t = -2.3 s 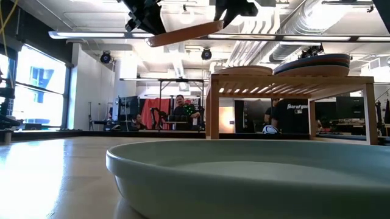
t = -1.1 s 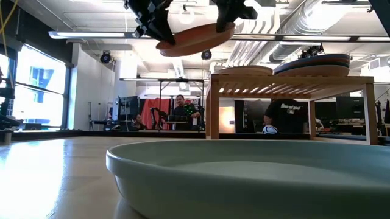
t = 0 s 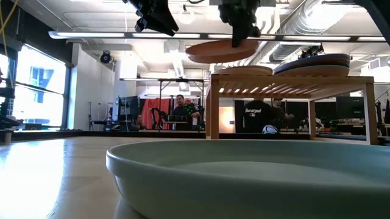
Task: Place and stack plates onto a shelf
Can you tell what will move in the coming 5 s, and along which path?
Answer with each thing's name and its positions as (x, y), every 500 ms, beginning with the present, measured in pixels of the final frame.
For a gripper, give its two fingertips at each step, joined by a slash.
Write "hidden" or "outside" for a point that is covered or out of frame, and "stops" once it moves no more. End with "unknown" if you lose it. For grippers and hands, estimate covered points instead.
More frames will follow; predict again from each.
pink plate: (222, 51) (228, 56) (234, 62) (239, 66) (239, 68) (239, 68) (240, 69) stops
robot's left gripper: (175, 35)/(178, 31) (173, 38)/(176, 35) (170, 41)/(174, 38) (170, 42)/(173, 39) (168, 43)/(172, 40) (167, 45)/(171, 42) (167, 45)/(171, 42) (167, 45)/(170, 42) (161, 50)/(165, 45) (157, 53)/(160, 46) (152, 53)/(154, 44)
robot's right gripper: (234, 47)/(234, 47) (242, 53)/(242, 53) (247, 65)/(247, 65) (248, 67)/(248, 67) (249, 69)/(249, 69) (248, 69)/(248, 69) (247, 68)/(249, 71) (245, 58)/(248, 61) (232, 43)/(234, 48) (228, 16)/(231, 22) outside

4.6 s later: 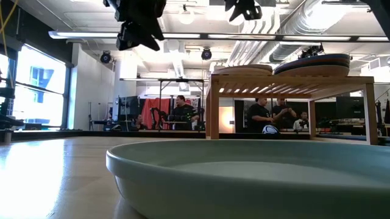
pale green plate: (268, 178) (268, 178) (268, 178) (268, 178) (268, 178) (269, 178) (274, 172) (282, 114) (260, 57) (247, 37) (238, 31)
robot's left gripper: (158, 50)/(162, 42) (151, 53)/(152, 44) (151, 53)/(153, 44) (152, 52)/(153, 44) (152, 52)/(154, 43) (152, 52)/(154, 43) (152, 52)/(154, 43) (153, 52)/(154, 43) (159, 54)/(161, 47) (171, 59)/(174, 53) (171, 66)/(175, 61)
robot's right gripper: (227, 12)/(230, 19) outside (284, 24)/(287, 33) (306, 86)/(309, 93) (297, 127)/(301, 133) (302, 153)/(306, 156) (310, 161)/(310, 161) (291, 102)/(291, 102) (281, 57)/(281, 57) (256, 40)/(256, 40) (253, 38)/(253, 38)

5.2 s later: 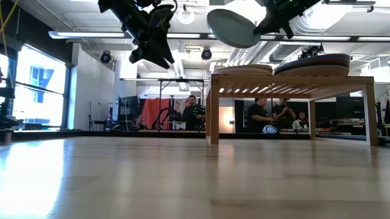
pale green plate: (234, 29) (239, 32) (240, 45) (241, 61) (241, 61) (240, 63) (240, 66) stops
robot's right gripper: (253, 33)/(253, 33) (254, 29)/(254, 29) (252, 45)/(252, 45) (252, 62)/(252, 62) (250, 63)/(250, 63) (250, 67)/(250, 67) (249, 67)/(249, 67) (248, 67)/(248, 67) (251, 68)/(251, 68) (250, 68)/(253, 69) (254, 63)/(257, 65)

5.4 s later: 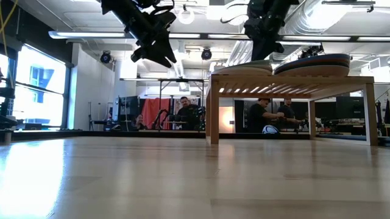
robot's left gripper: (171, 67)/(176, 63) (171, 67)/(176, 63) (171, 67)/(176, 63) (171, 67)/(176, 63) (170, 37)/(174, 33) (139, 6)/outside (113, 18)/(110, 10) (105, 46)/(102, 39) (104, 66)/(101, 61) stops
robot's right gripper: (253, 62)/(255, 64) (254, 71)/(257, 73) (254, 75)/(257, 77) (250, 65)/(252, 67) (234, 25)/(234, 28) (220, 14)/(220, 19) outside outside outside outside outside

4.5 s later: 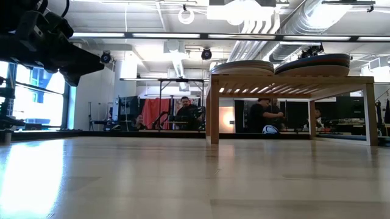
robot's right gripper: outside outside (306, 14)/(303, 22) (314, 5)/(309, 14) (310, 20)/(305, 29) (298, 63)/(296, 69) (305, 48)/(302, 55) stops

